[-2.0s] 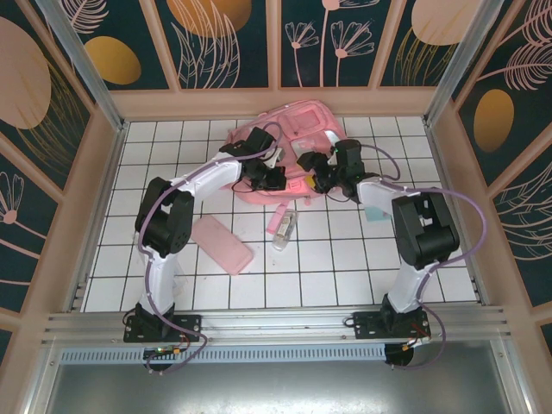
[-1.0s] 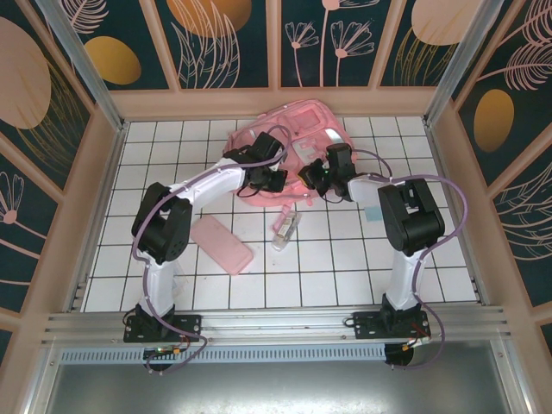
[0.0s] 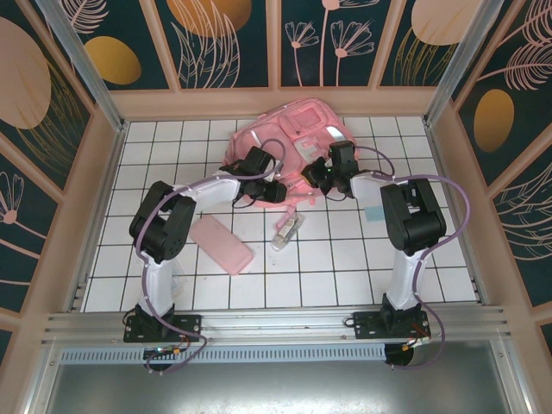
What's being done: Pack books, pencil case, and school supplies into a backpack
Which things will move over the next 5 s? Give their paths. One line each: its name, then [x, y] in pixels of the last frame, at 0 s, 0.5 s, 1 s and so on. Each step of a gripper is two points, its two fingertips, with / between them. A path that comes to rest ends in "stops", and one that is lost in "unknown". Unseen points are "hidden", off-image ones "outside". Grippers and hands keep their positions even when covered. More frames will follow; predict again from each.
robot's left gripper: [273, 188]/[282, 189] [270, 181]/[285, 185] [269, 175]/[280, 179] [274, 174]/[274, 174] [270, 172]/[271, 173] [268, 177]/[275, 179] [265, 161]/[279, 167] [275, 167]/[290, 166] [279, 173]/[293, 171] [279, 163]/[292, 160] [288, 160]/[289, 159]
robot's right gripper: [304, 168]/[304, 169] [303, 166]/[303, 167] [302, 162]/[302, 162] [302, 160]/[302, 160] [303, 160]/[303, 160] [302, 159]/[302, 159] [305, 159]/[305, 159] [302, 154]/[302, 155] [300, 150]/[300, 150] stops

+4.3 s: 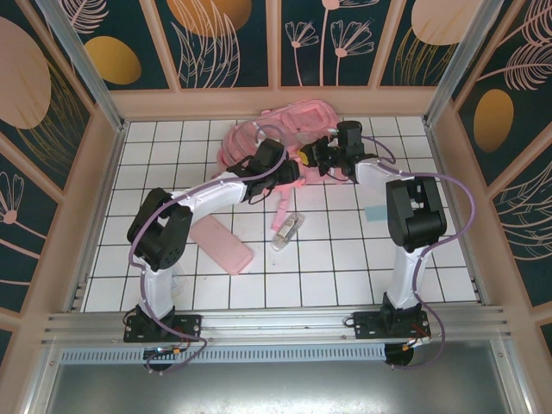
pink backpack: [284, 145] [285, 146] [287, 147] [289, 148] [292, 148] [296, 149] [298, 153] [298, 154] [287, 155] [276, 155] [272, 155]
robot's left gripper: [279, 165]/[293, 162] [283, 159]/[291, 157] [281, 164]/[282, 164] [264, 170]/[265, 170] [256, 171]/[256, 171] [280, 177]/[280, 177] [296, 181]/[297, 181] [293, 185]/[294, 185] [253, 173]/[254, 173] [252, 179]/[253, 179] [309, 178]/[310, 178]
robot's right gripper: [300, 148]/[300, 148] [299, 146]/[300, 146] [301, 150]/[301, 151] [308, 152]/[308, 152] [307, 147]/[307, 148] [309, 134]/[319, 145] [317, 147]/[330, 159] [304, 161]/[305, 162] [309, 156]/[310, 158] [299, 137]/[300, 138] [317, 135]/[333, 146]

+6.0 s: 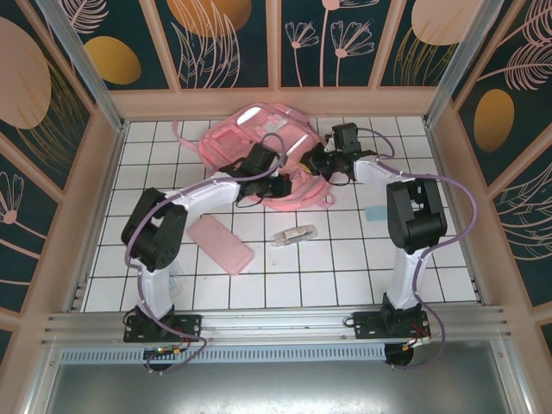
robot's left gripper: [287, 183]/[287, 183] [271, 189]/[272, 189] [245, 185]/[246, 185] [208, 169]/[225, 166] [239, 142]/[268, 143] [276, 153]/[295, 162] [279, 162]/[299, 173] [277, 168]/[295, 177] [286, 173]/[286, 173] [280, 146]/[280, 146] [268, 129]/[269, 129]
robot's right gripper: [303, 157]/[304, 158] [302, 155]/[302, 155] [307, 155]/[308, 155] [305, 147]/[313, 154] [331, 139]/[354, 151] [346, 167]/[368, 180] [343, 169]/[365, 182] [339, 170]/[361, 183] [318, 182]/[342, 188] [252, 224]/[275, 211] [204, 242]/[227, 222]

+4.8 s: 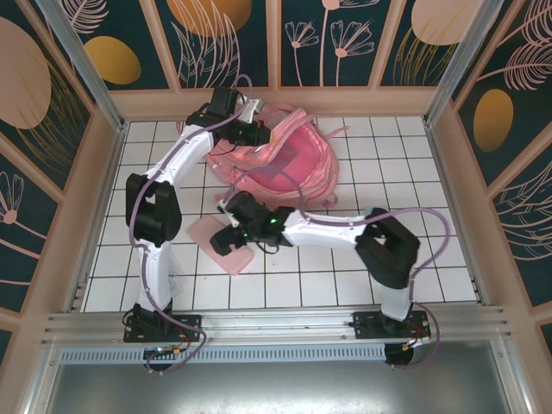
pink pencil case: [220, 245] [220, 246] [220, 250] [219, 256] [240, 226] [273, 196] [301, 167] [292, 161] [294, 162] [282, 151] [275, 148]
robot's left gripper: [269, 132]/[270, 132] [267, 128]/[268, 128] [266, 126]/[267, 126] [266, 126]/[267, 126] [264, 121]/[265, 121] [263, 116]/[264, 116] [264, 122]/[264, 122] stops
robot's right gripper: [215, 235]/[238, 217] [207, 242]/[230, 221] [204, 259]/[224, 236] [212, 261]/[230, 238] [217, 251]/[235, 231] [261, 198]/[284, 186] [290, 169]/[312, 158] [293, 161]/[318, 149] [301, 177]/[313, 177] [289, 155]/[301, 157] [279, 152]/[292, 153]

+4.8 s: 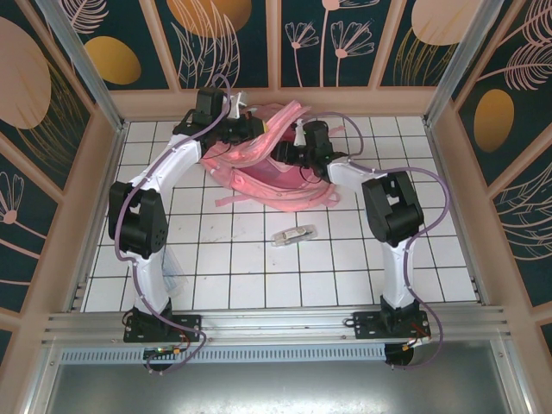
clear pouch with blue rulers: [160, 262] [160, 262] [160, 262] [160, 262] [168, 256] [187, 241] [200, 227] [210, 215] [210, 215] [208, 215] [200, 213]
robot's left gripper: [264, 122]/[265, 122] [242, 131]/[263, 123] [169, 197]/[197, 183] [140, 253]/[162, 230] [148, 245]/[158, 234] [156, 237]/[161, 229] [184, 191]/[186, 186] [182, 201]/[191, 184] [184, 200]/[188, 194] [183, 203]/[185, 200] [183, 203]/[185, 201]
robot's right gripper: [274, 144]/[283, 145] [296, 152]/[322, 154] [315, 163]/[342, 166] [308, 173]/[336, 173] [306, 171]/[335, 171] [282, 178]/[308, 174] [248, 191]/[271, 183] [223, 194]/[243, 186] [222, 224]/[239, 219] [211, 224]/[225, 221] [199, 217]/[209, 216]

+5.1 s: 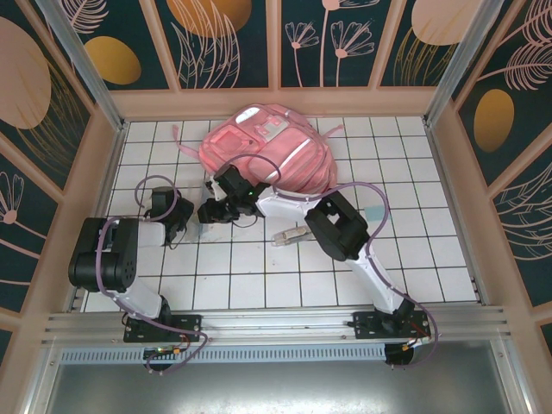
pink backpack: [268, 158] [268, 158] [268, 158] [268, 158] [268, 158] [268, 158] [270, 160] [276, 163] [279, 164] stops
clear pouch with blue rulers: [198, 213] [201, 211] [241, 174] [325, 140] [337, 148] [349, 156] hidden hidden hidden [290, 169] [286, 170]
robot's left gripper: [183, 204]/[185, 201] [179, 210]/[185, 197] [169, 169]/[182, 153] [251, 155]/[271, 154] [284, 161]/[302, 168] [291, 161]/[291, 161] [276, 128]/[277, 129] [283, 132]/[284, 132] [290, 136]/[291, 136] [287, 130]/[288, 130] [287, 131]/[288, 131]
robot's right gripper: [198, 214]/[204, 213] [204, 210]/[204, 210] [243, 181]/[243, 181] [343, 154]/[343, 154] [375, 170]/[375, 170] [372, 169]/[372, 169] [322, 174]/[322, 174] [298, 168]/[298, 168] [271, 153]/[271, 153] [288, 148]/[299, 160] [304, 159]/[315, 164]

